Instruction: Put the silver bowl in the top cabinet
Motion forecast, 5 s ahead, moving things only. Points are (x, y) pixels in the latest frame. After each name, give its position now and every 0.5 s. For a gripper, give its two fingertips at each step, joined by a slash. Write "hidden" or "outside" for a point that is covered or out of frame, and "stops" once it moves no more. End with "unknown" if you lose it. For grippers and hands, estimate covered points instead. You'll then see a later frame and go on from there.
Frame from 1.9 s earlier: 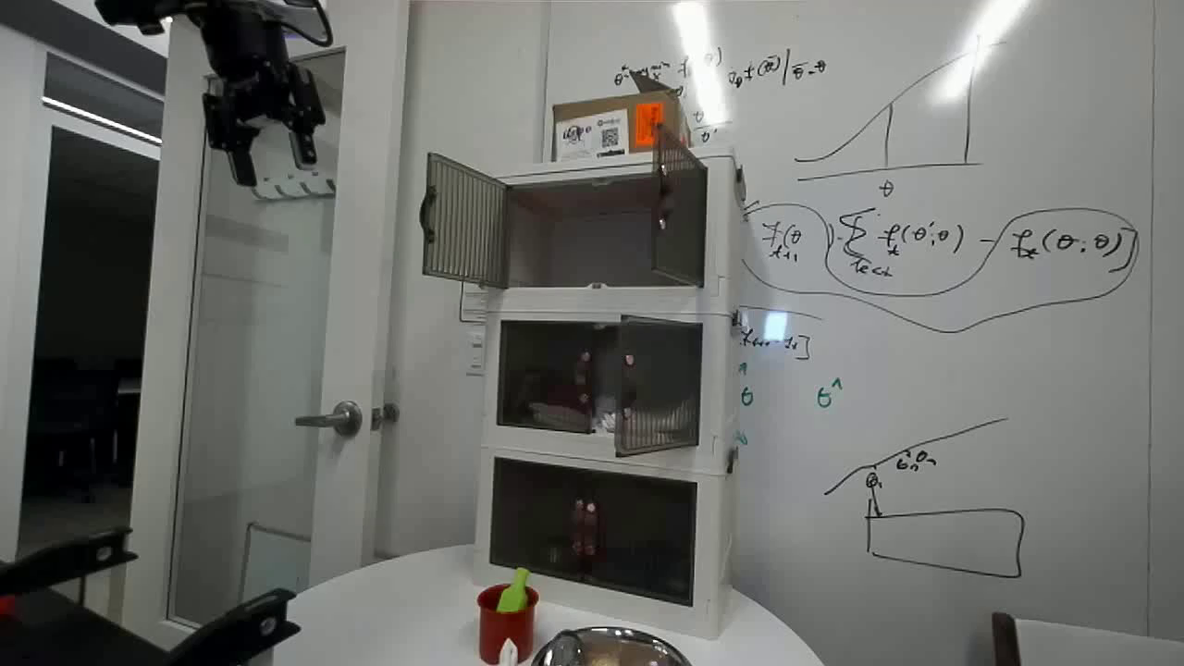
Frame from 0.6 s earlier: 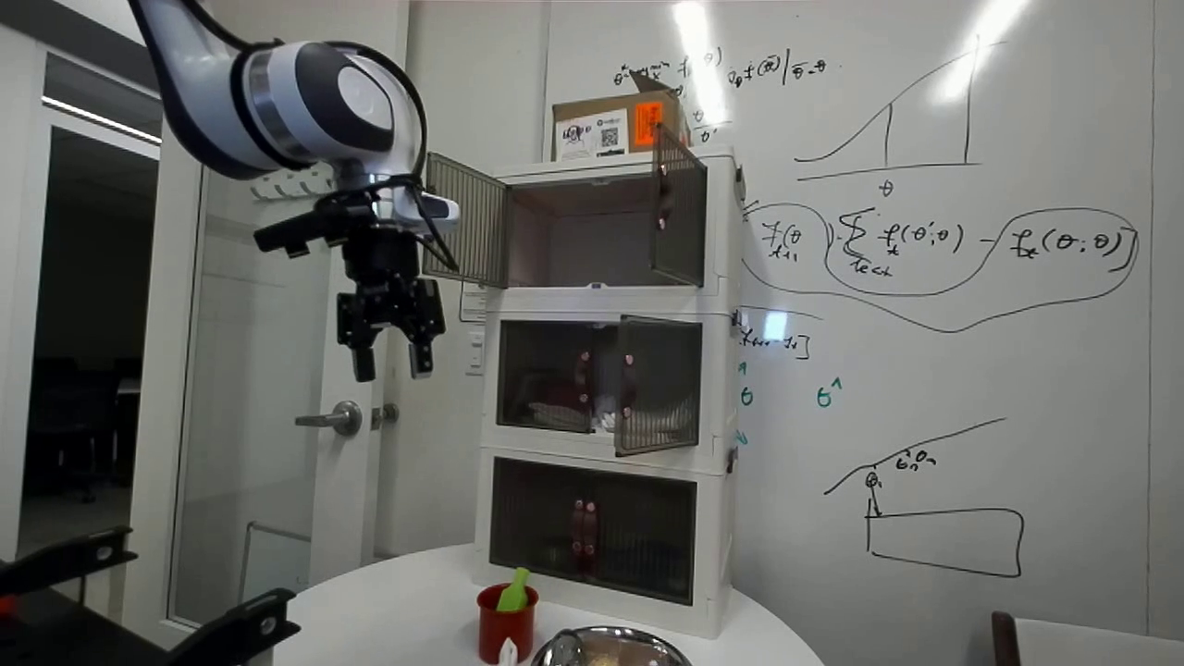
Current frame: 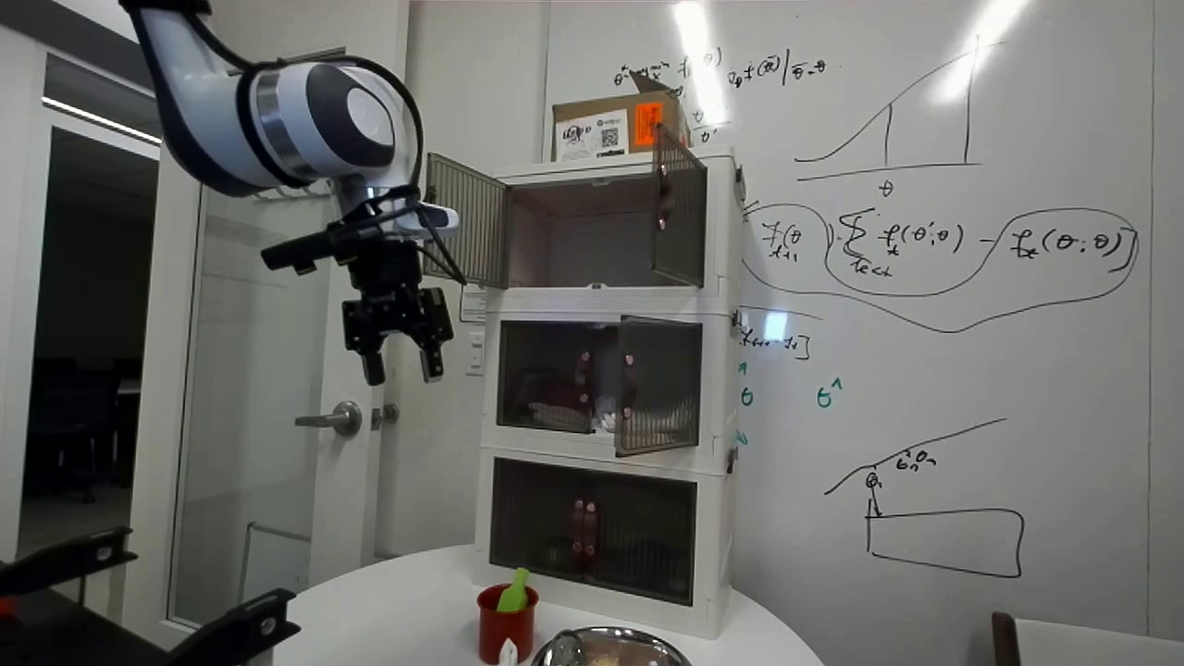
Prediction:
silver bowl: (610, 659) (610, 659) (610, 659) (610, 659) (610, 659) (610, 659) (610, 659) (603, 660) (570, 625) (561, 535) (550, 442)
gripper: (434, 383)/(381, 386) (461, 446)/(400, 449) (502, 560)/(440, 557) (502, 652)/(441, 637) (533, 650)/(469, 648) outside outside outside (503, 634)/(500, 635) (496, 514)/(492, 515) (491, 439)/(488, 440)

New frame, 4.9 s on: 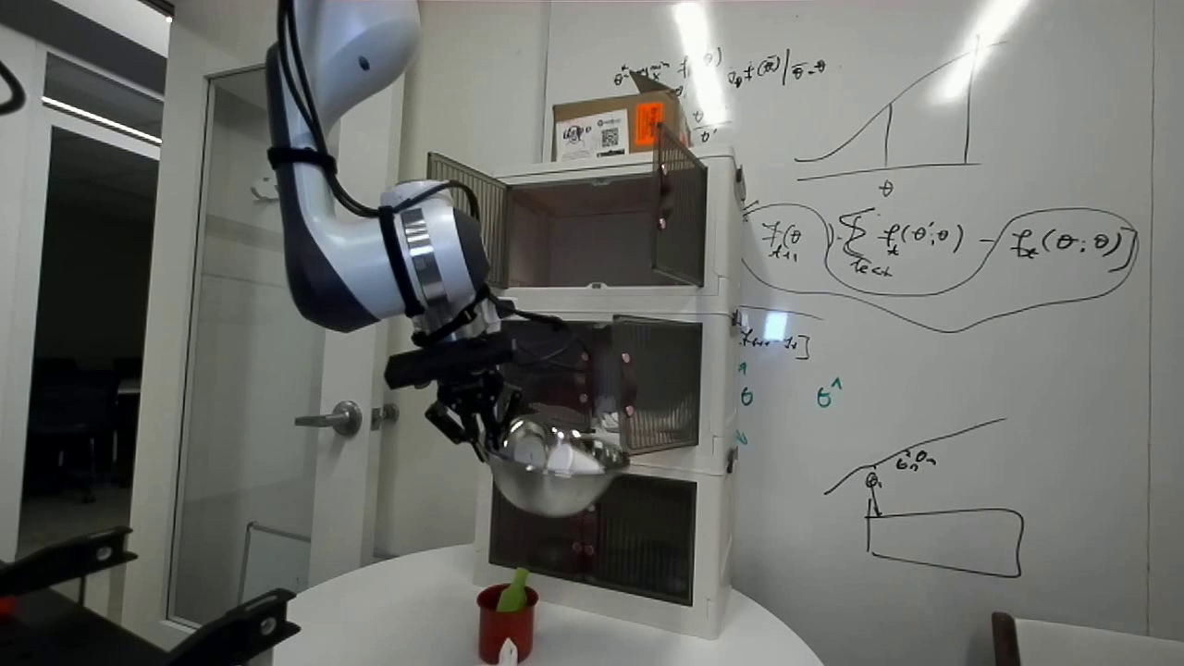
silver bowl: (555, 468) (539, 372) (548, 313) (587, 261) (572, 255) (569, 257) (566, 265) (563, 269) stops
dark translucent cabinet door: (659, 385) (696, 390) stops
gripper: (494, 462)/(490, 463) (480, 369)/(477, 370) (497, 316)/(494, 317) (541, 267)/(539, 269) (531, 259)/(529, 260) (536, 260)/(533, 261) (535, 268)/(533, 269) (530, 274)/(528, 275) (532, 271)/(529, 272) (541, 258)/(532, 262) (552, 252)/(529, 261)

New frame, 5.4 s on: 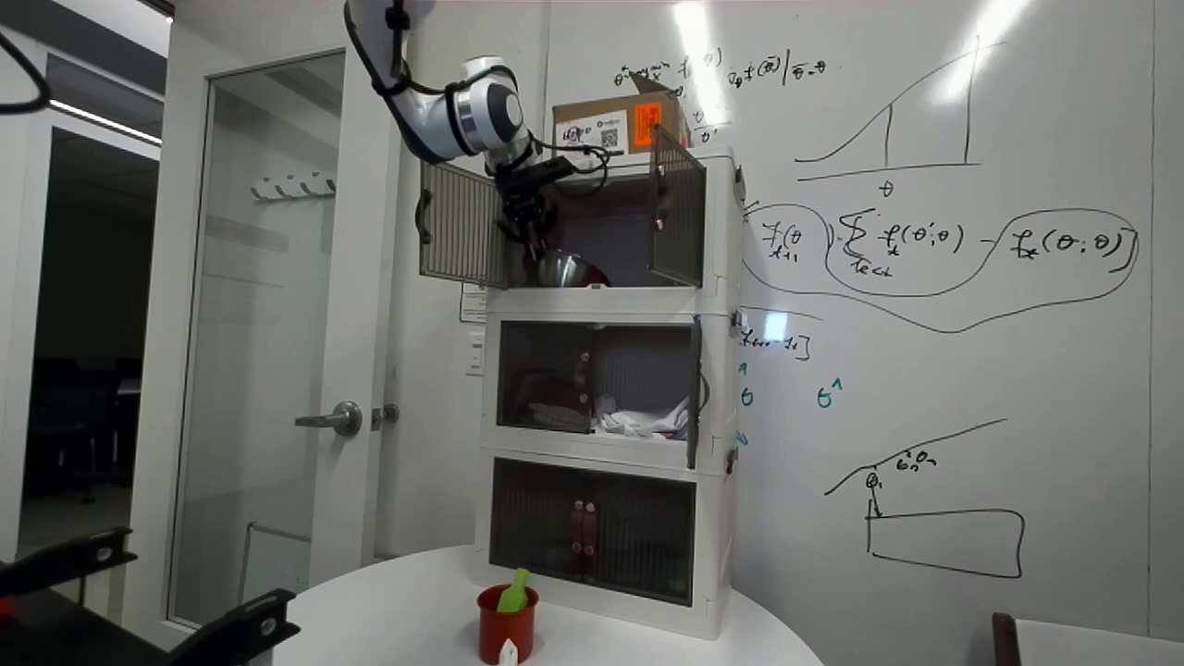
gripper: (546, 256)/(536, 260) (545, 257)/(541, 258) (552, 255)/(549, 257) (553, 255)/(550, 257) (560, 251)/(548, 258) (566, 245)/(532, 260) (564, 254)/(520, 264) (612, 252)/(567, 263) (606, 249)/(561, 254) (533, 251)/(480, 248) (479, 248)/(417, 244)

